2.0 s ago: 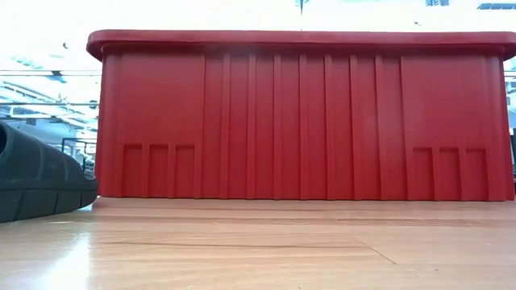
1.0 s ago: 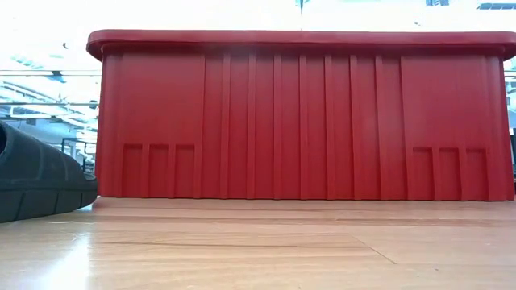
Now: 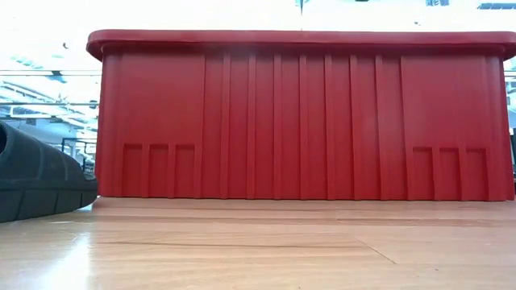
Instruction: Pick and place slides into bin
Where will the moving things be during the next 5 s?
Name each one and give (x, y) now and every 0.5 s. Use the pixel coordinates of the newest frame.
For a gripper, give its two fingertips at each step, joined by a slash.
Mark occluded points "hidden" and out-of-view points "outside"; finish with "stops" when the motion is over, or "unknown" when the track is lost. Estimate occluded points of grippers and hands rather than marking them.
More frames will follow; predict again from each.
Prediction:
pink slide sandal: hidden (256, 1) (259, 2) (263, 2) (267, 3) (280, 8) (293, 13) hidden hidden hidden hidden
right gripper: outside outside outside outside outside outside (300, 2)/(310, 8) (307, 30)/(317, 35) (320, 75)/(330, 80) (322, 91)/(332, 95) (330, 99)/(340, 103)

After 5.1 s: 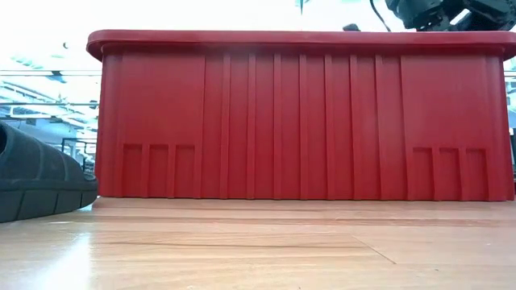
right gripper: (332, 101)/(342, 105) (345, 112)/(354, 115) (355, 121)/(364, 123) (355, 122)/(364, 125) (355, 124)/(364, 126) (357, 121)/(366, 124) (361, 114)/(371, 117) (359, 118)/(369, 121) (359, 120)/(369, 123) (364, 116)/(374, 119) (359, 113)/(368, 116)

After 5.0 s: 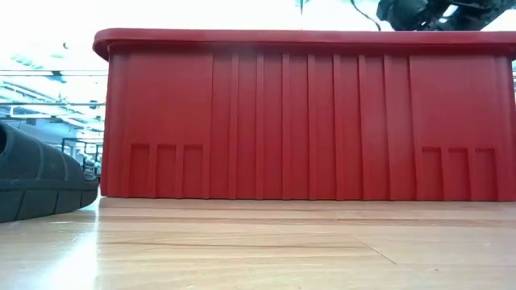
right gripper: (359, 113)/(368, 116) (355, 106)/(364, 110) (347, 101)/(356, 105) (343, 109)/(354, 113) (340, 117)/(351, 121) (336, 131)/(348, 134) (335, 133)/(349, 136) (335, 130)/(351, 133) (336, 128)/(356, 131) (339, 133)/(362, 136) (342, 136)/(366, 138)

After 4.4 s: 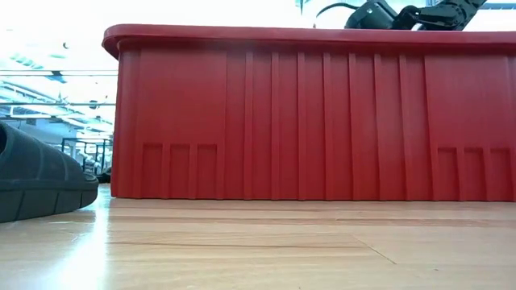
right gripper: (339, 133)/(361, 135) (342, 135)/(366, 138) (345, 137)/(370, 140) (348, 134)/(374, 137) (352, 121)/(377, 124) (345, 103)/(369, 108) (334, 86)/(356, 93) (318, 67)/(336, 75) (300, 40)/(317, 48) (311, 21)/(326, 27) (329, 5)/(343, 8)

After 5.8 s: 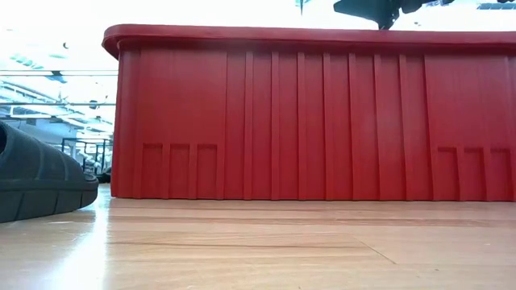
right gripper: (334, 6)/(347, 10) (334, 9)/(347, 11) (335, 10)/(347, 13) (335, 10)/(347, 13) (335, 10)/(347, 13) (335, 10)/(347, 13) (335, 10)/(347, 13) (335, 10)/(347, 13) (335, 11)/(347, 14) (337, 18)/(348, 22) (336, 20)/(347, 25)

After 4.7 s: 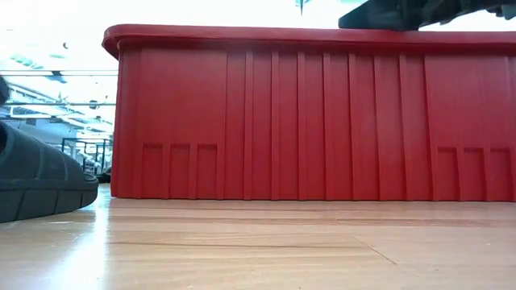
black slide sandal: hidden hidden hidden hidden (173, 10) (191, 18) hidden hidden hidden hidden hidden
left gripper: outside outside outside outside outside outside outside (224, 75)/(235, 75) (238, 107)/(250, 107) (251, 126)/(263, 126) (254, 141)/(266, 141)
right gripper: (338, 23)/(349, 27) (335, 19)/(346, 23) (333, 15)/(343, 19) (332, 11)/(342, 15) (339, 8)/(350, 12) (333, 29)/(346, 33) (331, 43)/(344, 48) (331, 55)/(344, 60) (333, 61)/(345, 66) (334, 61)/(347, 66) (337, 63)/(350, 68)

